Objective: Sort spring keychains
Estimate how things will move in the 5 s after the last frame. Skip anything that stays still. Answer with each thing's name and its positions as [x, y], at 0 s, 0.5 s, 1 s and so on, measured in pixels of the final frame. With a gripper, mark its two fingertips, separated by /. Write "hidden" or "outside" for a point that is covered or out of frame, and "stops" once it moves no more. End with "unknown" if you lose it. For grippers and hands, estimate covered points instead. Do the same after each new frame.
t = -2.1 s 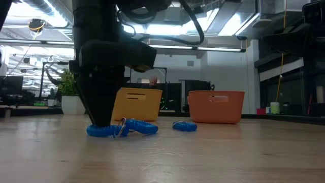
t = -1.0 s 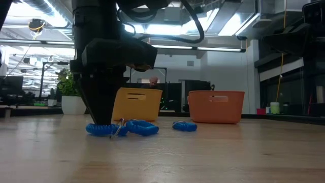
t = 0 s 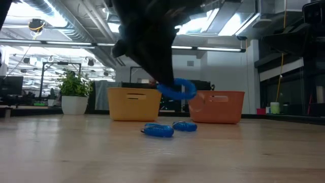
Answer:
blue spring keychain: [177, 89] [194, 67] [200, 55] [190, 59] [180, 63] [161, 64] [143, 70] [136, 77] hidden hidden hidden
robot's left gripper: [168, 86]/[169, 86] [189, 65]/[190, 65] [196, 50]/[197, 50] [192, 54]/[193, 54] [177, 62]/[177, 62] [160, 58]/[161, 58] [140, 66]/[141, 66] [134, 71]/[135, 72] [132, 81]/[132, 81] [133, 80]/[134, 80] [132, 80]/[136, 80]

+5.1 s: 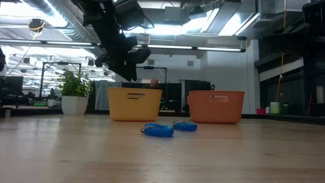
blue spring keychain: [158, 130] [158, 130] [158, 130] [158, 130] [158, 130] [158, 130] [158, 130] [158, 130] [153, 130] [150, 130] [154, 129]
robot's left gripper: [131, 80]/[136, 80] [147, 72]/[151, 71] [180, 35]/[183, 31] [184, 31]/[187, 25] [200, 31]/[203, 26] [199, 47]/[200, 46] [178, 77]/[178, 77] [164, 92]/[172, 86] [159, 125]/[165, 122] [143, 129]/[145, 130] [135, 128]/[137, 130]

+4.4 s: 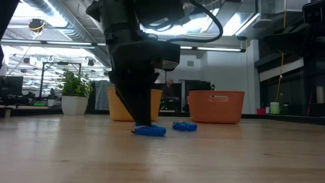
blue spring keychain: [150, 130] [153, 129] [157, 129] [206, 110] [229, 75] [215, 63] [194, 56] [172, 50] [157, 63] [143, 76] [136, 92]
robot's left gripper: [145, 129]/[147, 130] [135, 129]/[137, 131] [144, 129]/[145, 129] [199, 106]/[199, 105] [219, 77]/[219, 77] [201, 37]/[201, 37] [174, 37]/[175, 37] [166, 46]/[166, 46] [149, 54]/[149, 54] [139, 66]/[139, 66] [131, 86]/[132, 86]

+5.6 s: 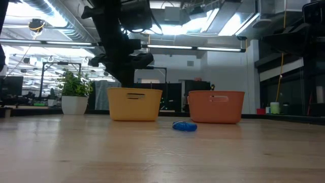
robot's left gripper: [129, 86]/[132, 87] [132, 85]/[138, 85] [156, 75]/[161, 74] [186, 59]/[190, 56] [196, 69]/[199, 66] [201, 50]/[204, 46] [199, 42]/[202, 37] [205, 76]/[209, 73] [200, 97]/[203, 97] [193, 104]/[196, 104] [183, 115]/[187, 116]

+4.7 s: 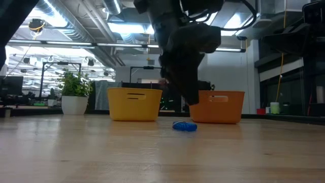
blue spring keychain: [185, 126] [186, 126] [187, 126] [190, 126] [205, 116] [226, 79] [247, 28] [247, 13] [226, 32] [203, 51] [181, 65]
robot's left gripper: [192, 105]/[195, 104] [183, 122]/[187, 124] [182, 129]/[185, 132] [185, 132]/[186, 132] [200, 119]/[201, 119] [211, 92]/[211, 92] [241, 30]/[242, 29] [246, 16]/[247, 15] [220, 38]/[220, 37] [200, 52]/[200, 52] [179, 67]/[179, 67]

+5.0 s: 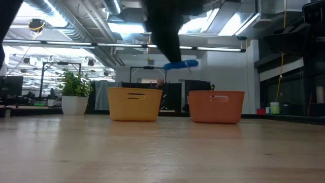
blue spring keychain: [181, 65] [159, 49] [150, 53] [146, 67] [144, 82] hidden hidden hidden hidden hidden hidden
robot's left gripper: [179, 67]/[179, 67] [154, 54]/[154, 53] [146, 53]/[147, 53] [142, 68]/[142, 67] [141, 85]/[141, 85] [138, 91]/[142, 91] [137, 91]/[144, 92] [158, 78]/[166, 77] [188, 58]/[193, 54] [190, 55]/[192, 49] [156, 41]/[153, 32]

